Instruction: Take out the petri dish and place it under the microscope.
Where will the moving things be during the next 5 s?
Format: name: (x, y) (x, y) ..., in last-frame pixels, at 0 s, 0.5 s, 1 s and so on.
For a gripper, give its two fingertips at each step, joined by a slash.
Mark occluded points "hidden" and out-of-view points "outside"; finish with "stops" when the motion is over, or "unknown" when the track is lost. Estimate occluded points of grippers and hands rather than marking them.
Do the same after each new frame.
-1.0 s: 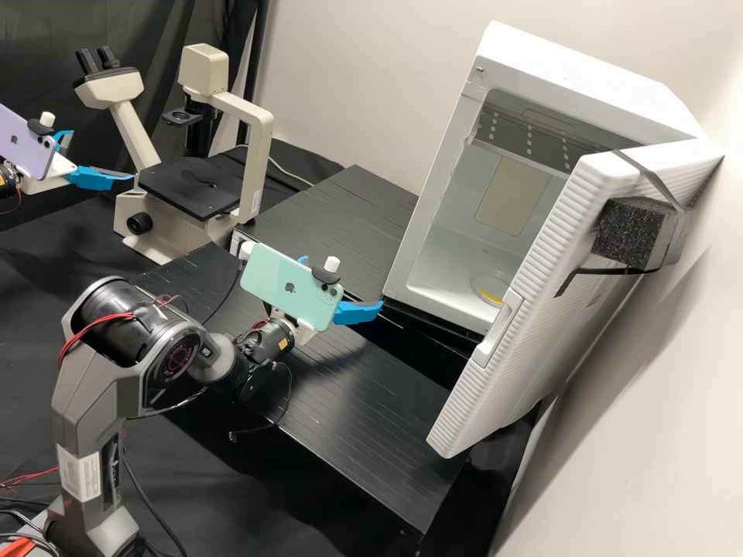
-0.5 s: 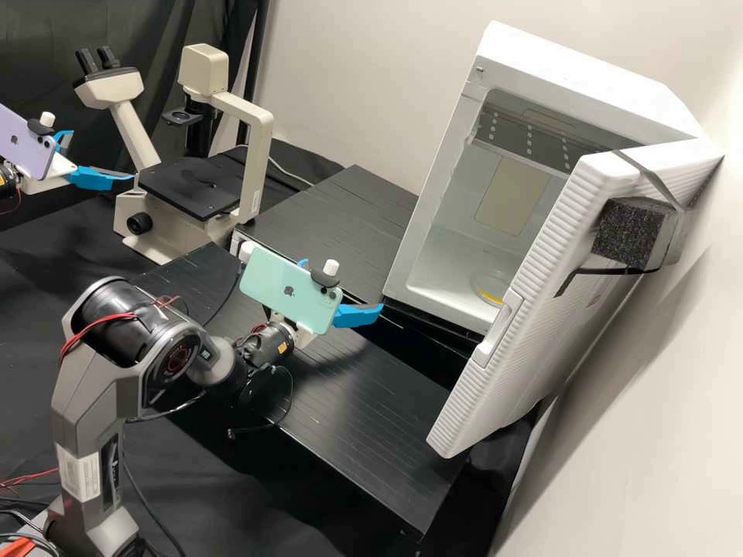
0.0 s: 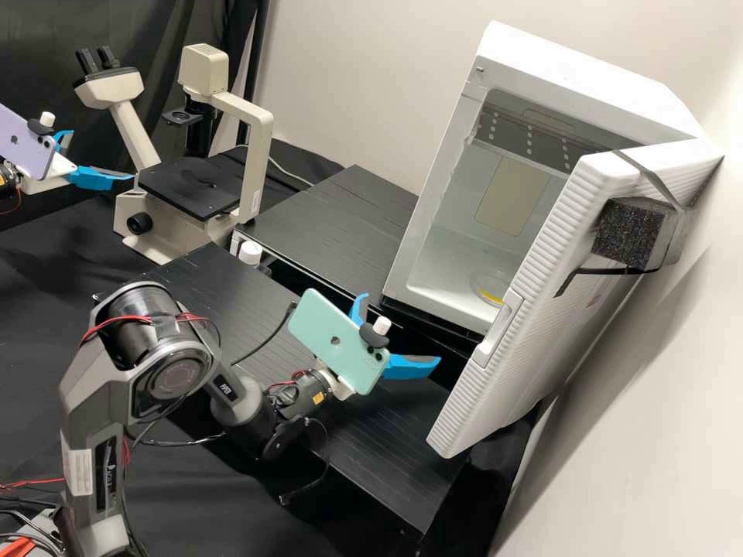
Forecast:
robot's right gripper: (437, 363)/(365, 299) (500, 335)/(425, 276) (537, 322)/(461, 268) (535, 305)/(458, 260) (535, 310)/(461, 264) (524, 300)/(477, 271) (524, 299)/(477, 271) (525, 300)/(478, 270) (525, 300)/(478, 270) (522, 314)/(476, 280) (479, 315)/(430, 274)

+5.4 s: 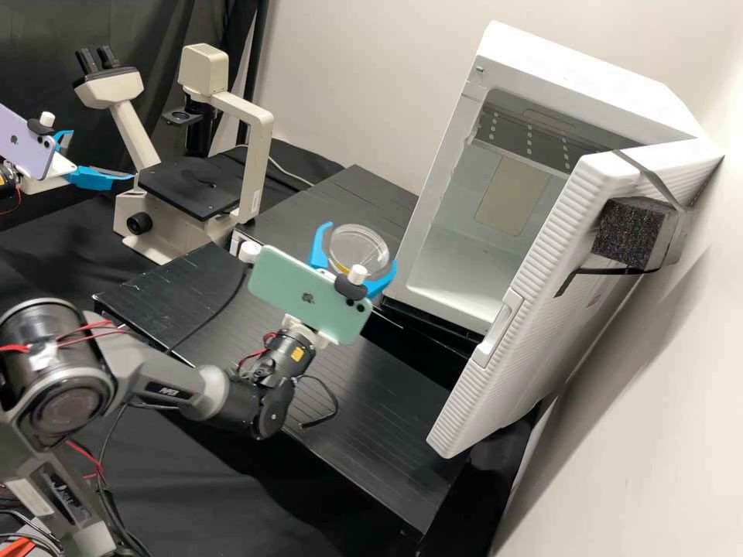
clear petri dish with yellow tape: (356, 252) (250, 205) (216, 192) hidden hidden hidden hidden hidden hidden hidden (208, 178)
robot's right gripper: (393, 269)/(337, 234) (284, 209)/(219, 186) (252, 196)/(192, 179) (242, 178)/(186, 163) (236, 181)/(183, 170) (232, 180)/(181, 172) (234, 179)/(185, 169) (245, 187)/(168, 172) (247, 190)/(170, 175) (249, 172)/(165, 154) (279, 189)/(187, 164)

